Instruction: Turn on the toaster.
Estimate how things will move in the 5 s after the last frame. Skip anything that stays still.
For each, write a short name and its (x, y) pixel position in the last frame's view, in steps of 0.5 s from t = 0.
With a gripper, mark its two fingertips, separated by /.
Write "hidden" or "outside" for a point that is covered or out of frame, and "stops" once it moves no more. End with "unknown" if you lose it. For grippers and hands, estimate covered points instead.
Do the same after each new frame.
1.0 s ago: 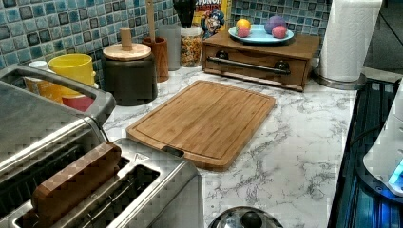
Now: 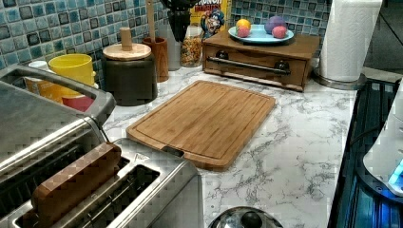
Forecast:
brown toast slice: (78, 187) (78, 187) (78, 187) (78, 187) (78, 187) (78, 187) (78, 188) (79, 190) (79, 191) (80, 199) (80, 206)
black robot gripper: (178, 42)/(182, 40) (174, 51)/(179, 49) (171, 60)/(175, 59) (166, 77)/(169, 75) (178, 106)/(181, 104) (187, 137)/(189, 134) (185, 148)/(188, 145) (183, 154)/(185, 150) (181, 159)/(183, 156) (178, 168)/(181, 165) (175, 177)/(178, 174)

